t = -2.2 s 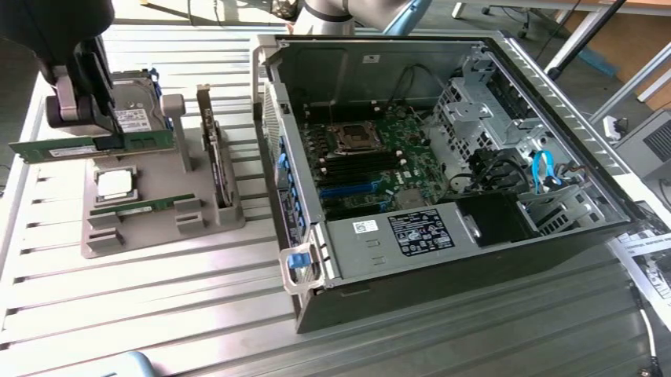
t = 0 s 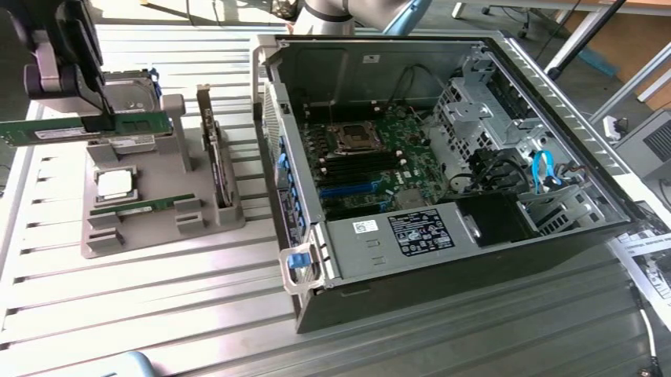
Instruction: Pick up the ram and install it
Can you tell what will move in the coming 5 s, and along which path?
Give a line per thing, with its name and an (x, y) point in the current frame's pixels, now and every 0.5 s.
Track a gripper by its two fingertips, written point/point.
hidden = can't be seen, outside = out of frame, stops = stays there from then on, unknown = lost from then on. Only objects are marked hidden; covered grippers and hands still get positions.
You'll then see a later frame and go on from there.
green RAM stick: (86, 128) (85, 126) (84, 124) (82, 122) (83, 120) (87, 120) (97, 119) (109, 119) (119, 119) (130, 119) (140, 118)
black robot gripper: (101, 130)/(100, 125) (99, 128)/(99, 123) (98, 126)/(98, 121) (97, 124)/(97, 119) (98, 123)/(98, 117) (103, 122)/(103, 117) (112, 121)/(112, 116) (123, 121)/(123, 116) (134, 120)/(134, 115) (144, 120)/(144, 114) (155, 119)/(155, 114)

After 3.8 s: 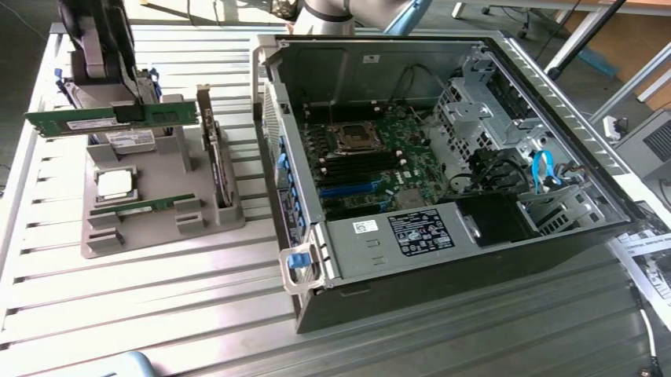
green RAM stick: (115, 119) (126, 119) (136, 118) (146, 118) (156, 117) (164, 117) (171, 116) (178, 116) (185, 116) (194, 116) (203, 116)
black robot gripper: (130, 120)/(130, 115) (140, 120)/(140, 115) (150, 119)/(150, 114) (161, 119)/(161, 114) (171, 118)/(171, 113) (178, 118)/(178, 113) (186, 118)/(186, 113) (192, 118)/(192, 113) (199, 118)/(199, 113) (209, 118)/(209, 113) (217, 118)/(217, 113)

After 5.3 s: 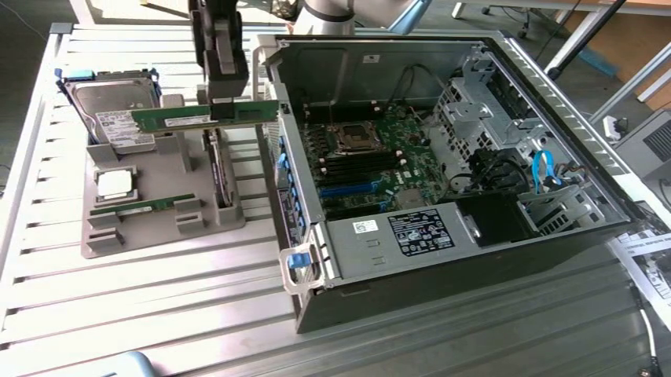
green RAM stick: (208, 116) (215, 116) (223, 116) (229, 116) (235, 116) (242, 116) (248, 116) (255, 116) (261, 116) (268, 116) (275, 116)
black robot gripper: (222, 118)/(222, 113) (230, 118)/(230, 113) (237, 118)/(237, 113) (244, 118)/(244, 113) (251, 118)/(251, 112) (257, 117)/(257, 112) (264, 117)/(264, 112) (271, 117)/(271, 112) (277, 117)/(277, 112) (284, 117)/(284, 112) (292, 117)/(291, 112)

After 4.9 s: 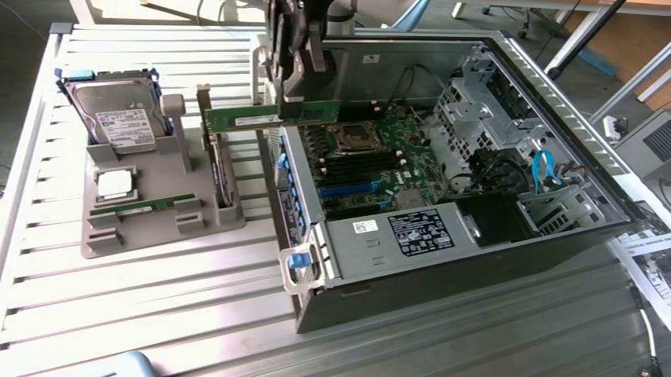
green RAM stick: (274, 116) (282, 116) (289, 116) (296, 116) (303, 116) (310, 116) (317, 115) (324, 115) (331, 115) (338, 115) (345, 115)
black robot gripper: (290, 117)/(289, 112) (298, 117)/(297, 112) (305, 117)/(304, 112) (312, 117)/(311, 112) (320, 117)/(319, 112) (327, 117)/(326, 112) (334, 117)/(333, 111) (341, 116)/(340, 111) (348, 116)/(347, 111) (354, 116)/(353, 111) (361, 116)/(360, 111)

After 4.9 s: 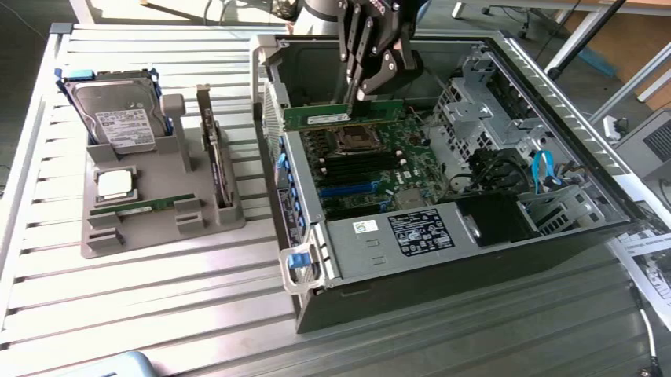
green RAM stick: (344, 115) (350, 115) (356, 115) (362, 114) (369, 114) (375, 114) (380, 114) (385, 114) (392, 114) (398, 114) (405, 114)
black robot gripper: (360, 116)/(359, 111) (366, 116)/(365, 111) (372, 116)/(371, 110) (379, 115)/(378, 110) (386, 115)/(385, 110) (392, 115)/(391, 110) (397, 115)/(396, 110) (403, 115)/(402, 110) (410, 115)/(409, 110) (416, 114)/(415, 109) (423, 114)/(422, 109)

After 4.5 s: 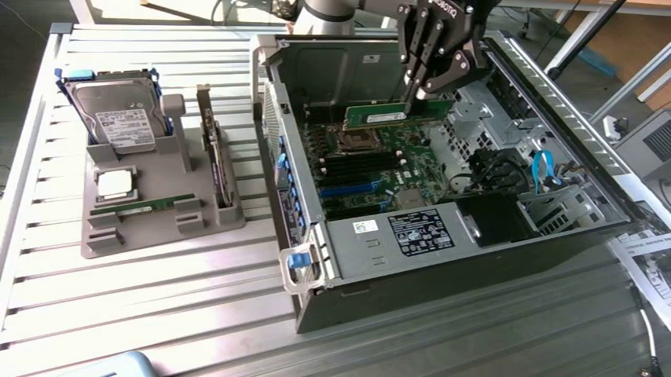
green RAM stick: (398, 114) (405, 114) (412, 114) (419, 113) (426, 113) (431, 112) (437, 112) (445, 112) (451, 111) (457, 111) (463, 111)
black robot gripper: (416, 114)/(415, 109) (423, 114)/(422, 109) (430, 114)/(429, 108) (436, 113)/(435, 108) (442, 113)/(441, 108) (448, 113)/(447, 108) (455, 113)/(454, 108) (463, 113)/(462, 108) (469, 112)/(467, 107) (474, 112)/(473, 107) (480, 112)/(479, 107)

